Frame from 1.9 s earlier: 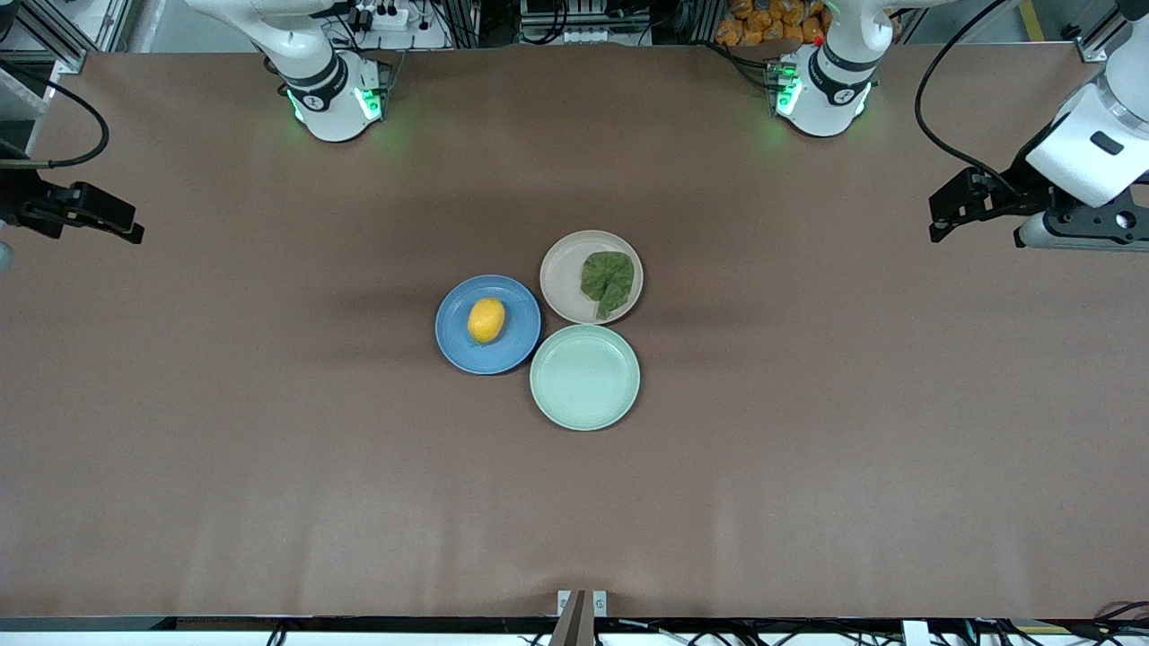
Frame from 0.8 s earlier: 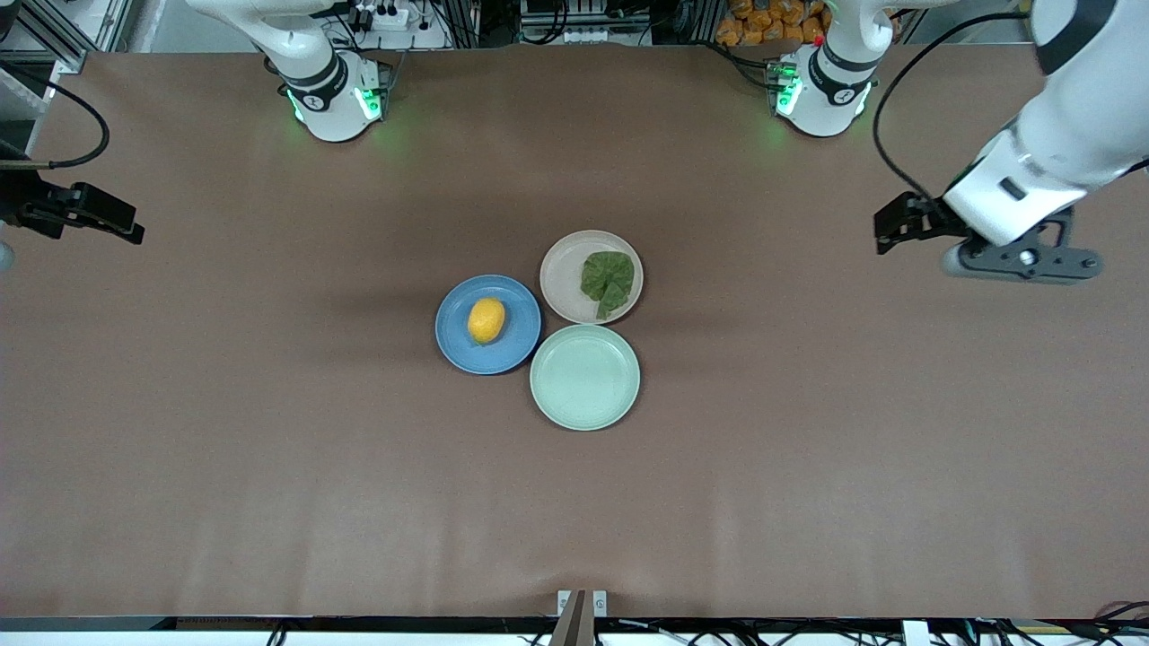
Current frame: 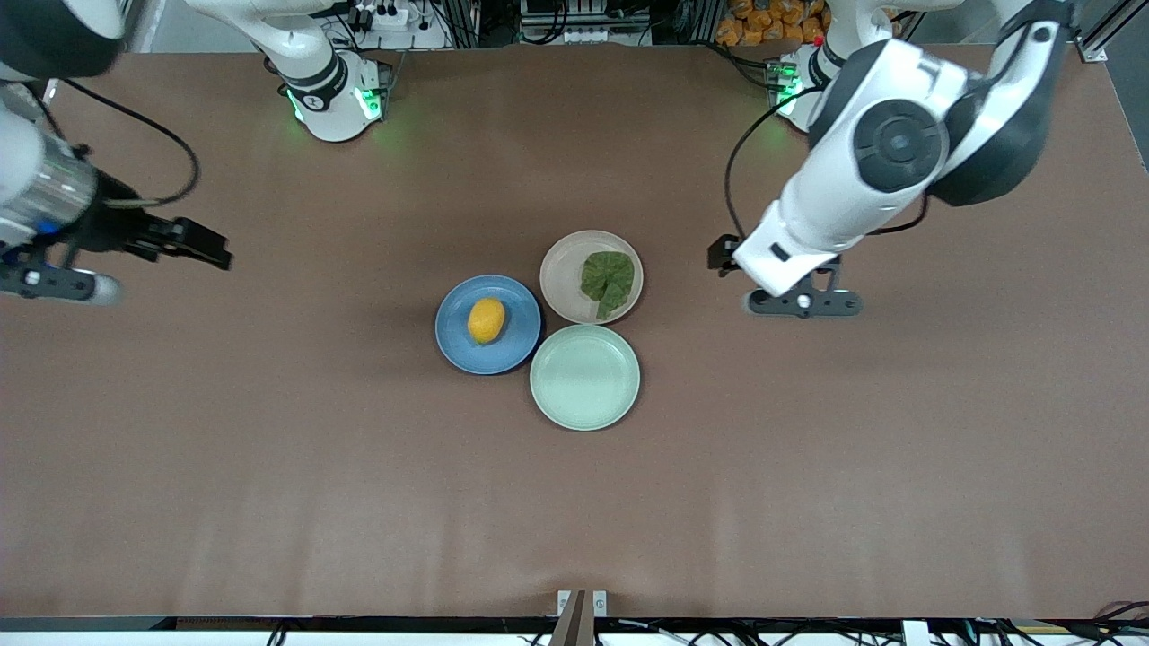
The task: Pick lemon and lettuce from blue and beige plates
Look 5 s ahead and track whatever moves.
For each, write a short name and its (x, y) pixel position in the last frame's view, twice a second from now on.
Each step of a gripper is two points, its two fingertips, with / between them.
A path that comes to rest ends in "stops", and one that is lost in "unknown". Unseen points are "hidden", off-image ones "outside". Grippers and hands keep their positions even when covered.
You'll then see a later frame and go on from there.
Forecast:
robot's left gripper: (722, 272)/(784, 273) (651, 277)/(708, 272) (601, 276)/(651, 271) (581, 279)/(628, 277) (583, 279)/(628, 279) (579, 280)/(624, 281) (579, 278)/(622, 279) (580, 279)/(623, 280) (590, 282)/(607, 281) (593, 278)/(596, 278) (590, 276)/(592, 275)
robot's right gripper: (162, 255)/(228, 263) (293, 286)/(351, 297) (385, 308)/(437, 319) (417, 312)/(464, 328) (446, 315)/(489, 335) (458, 313)/(500, 333) (465, 314)/(506, 333) (469, 311)/(510, 330) (471, 315)/(508, 332) (479, 317)/(504, 328) (458, 316)/(485, 326)

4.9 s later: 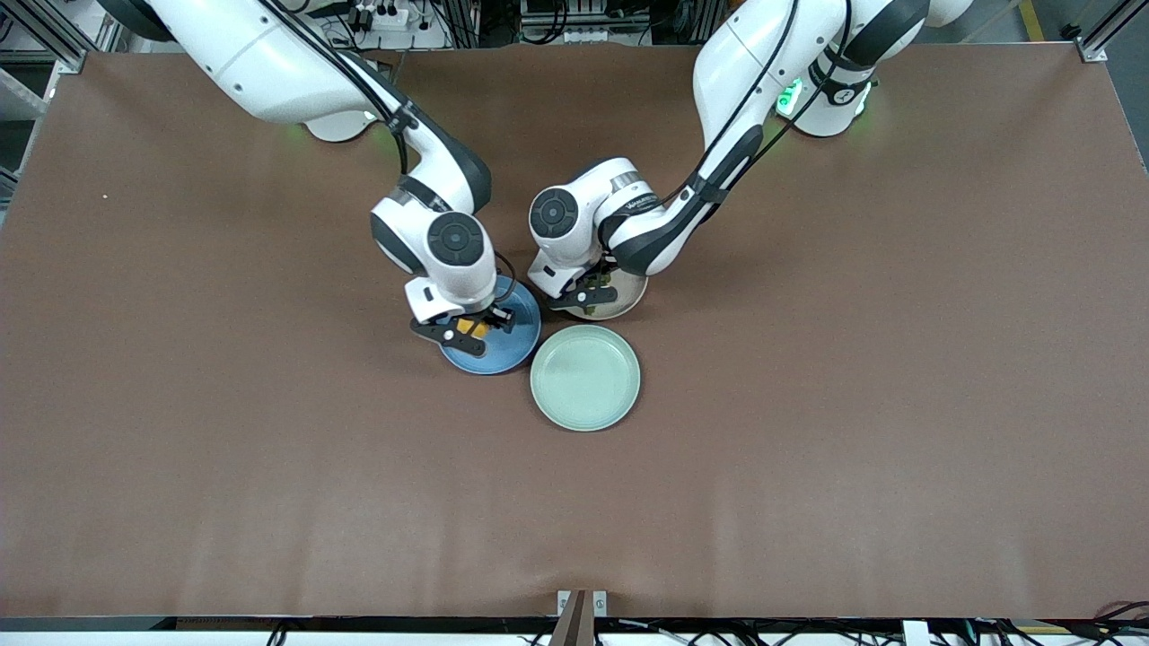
yellow lemon: (472, 323) (397, 326) (321, 330) (273, 331) (268, 328) (268, 328) (272, 329) stops
green lettuce leaf: (589, 280) (611, 303) (633, 327) (646, 341) hidden hidden hidden (786, 420) stops
robot's left gripper: (590, 275)/(592, 275) (585, 281)/(587, 281) (601, 302)/(603, 302) (667, 351)/(669, 350) (743, 384)/(745, 383) (797, 399)/(799, 399) (799, 406)/(822, 408) (800, 408)/(852, 411) (805, 405)/(859, 408) (846, 359)/(899, 362) (852, 302)/(907, 304)
robot's right gripper: (463, 316)/(490, 326) (396, 326)/(425, 334) (316, 326)/(347, 329) (249, 324)/(280, 322) (252, 324)/(282, 318) (262, 328)/(290, 323) (274, 336)/(301, 330) (266, 337)/(306, 329) (235, 321)/(283, 314) (185, 320)/(238, 313) (116, 319)/(176, 315)

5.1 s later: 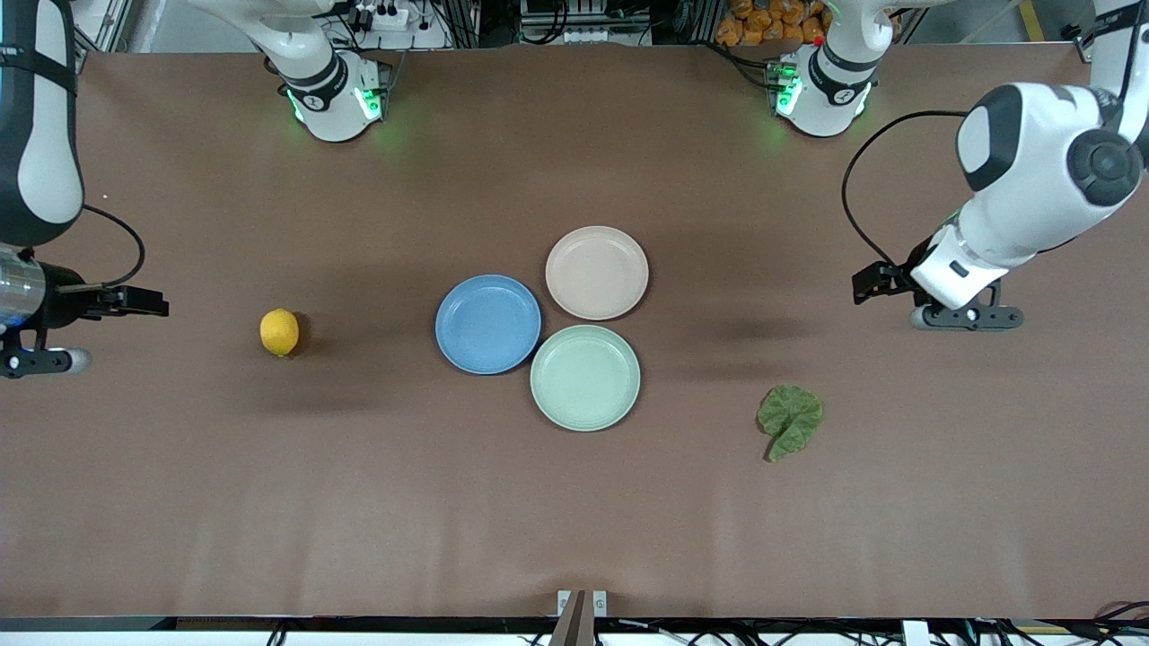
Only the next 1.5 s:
robot's left gripper: (858, 301)/(914, 302) (898, 299)/(963, 301) (935, 256)/(1008, 259) (954, 221)/(1032, 224)
robot's right gripper: (103, 313)/(164, 309) (82, 278)/(148, 275) (64, 245)/(138, 242) (66, 238)/(139, 244)

